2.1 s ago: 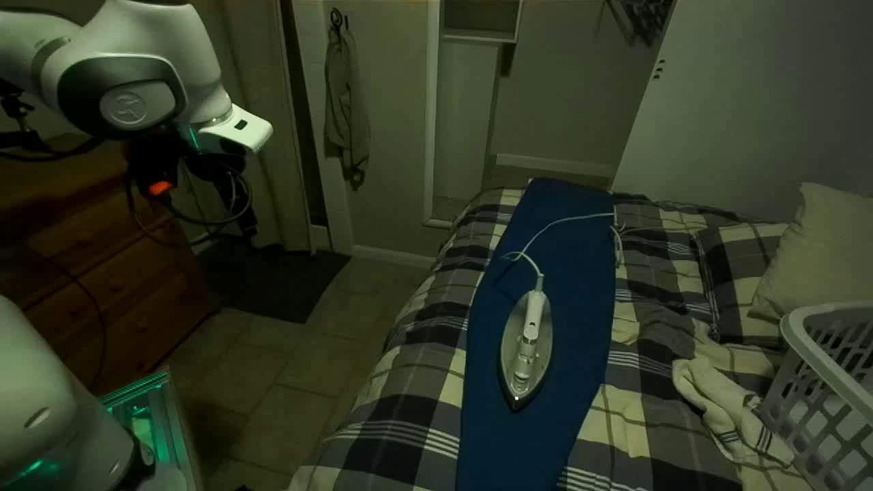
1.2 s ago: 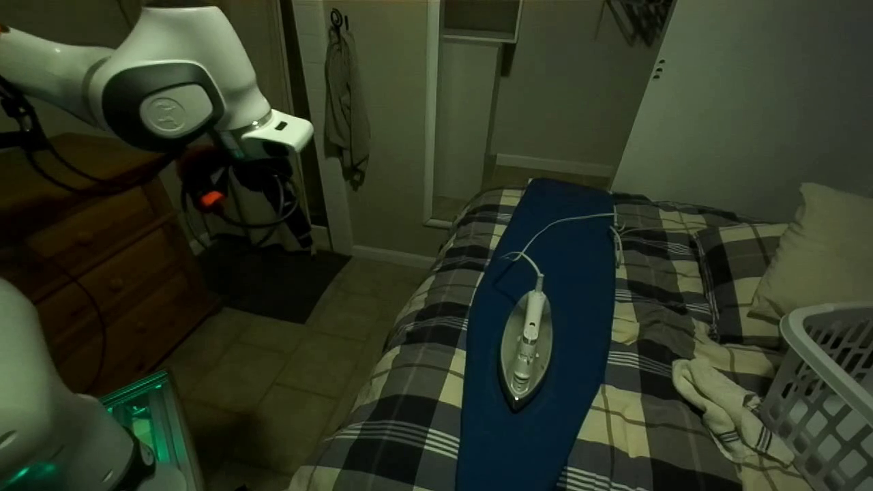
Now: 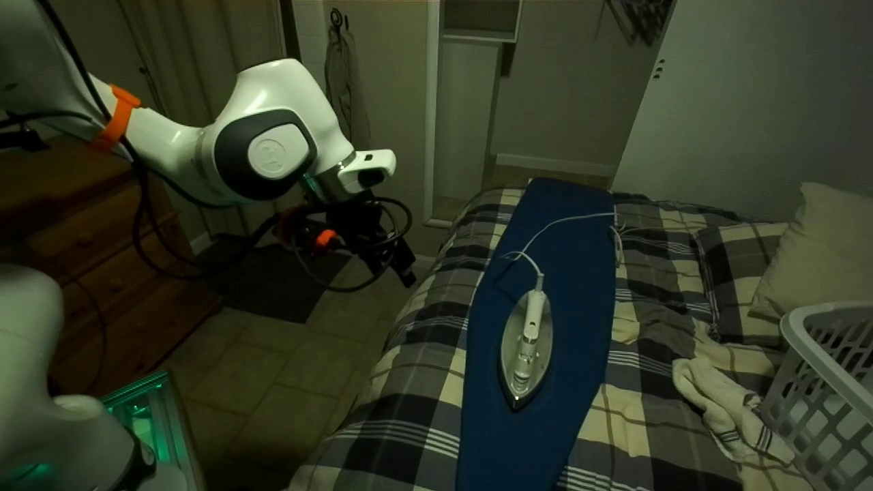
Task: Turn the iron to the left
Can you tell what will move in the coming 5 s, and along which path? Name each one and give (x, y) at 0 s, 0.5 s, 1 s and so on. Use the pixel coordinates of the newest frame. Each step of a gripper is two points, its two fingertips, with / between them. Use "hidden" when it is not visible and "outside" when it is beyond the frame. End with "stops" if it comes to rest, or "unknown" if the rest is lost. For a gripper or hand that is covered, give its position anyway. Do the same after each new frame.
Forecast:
gripper: (411, 282)/(381, 272) (435, 298)/(401, 287) (515, 321)/(471, 313) (535, 306)/(494, 298) (546, 310)/(506, 302) (546, 322)/(509, 313) (550, 327)/(532, 325) (551, 332)/(550, 332) (543, 316)/(542, 316) (552, 324)/(532, 333) (560, 309)/(521, 324)

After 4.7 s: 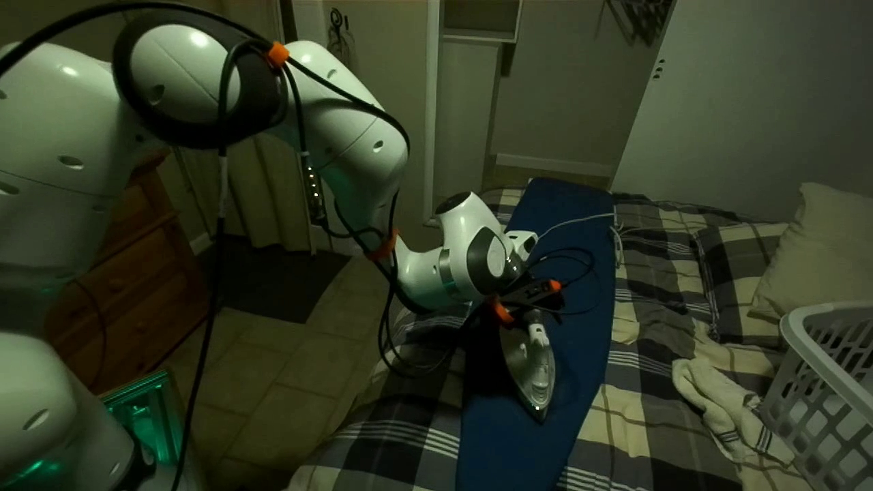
gripper: (557, 320)/(530, 331) (555, 310)/(516, 324) (542, 322)/(522, 327) (544, 321)/(528, 326) (542, 312)/(529, 320) (547, 320)/(534, 331) (546, 318)/(533, 329) (529, 318)/(520, 331) (520, 321)/(515, 338) (519, 307)/(508, 345) (536, 297)/(512, 335)

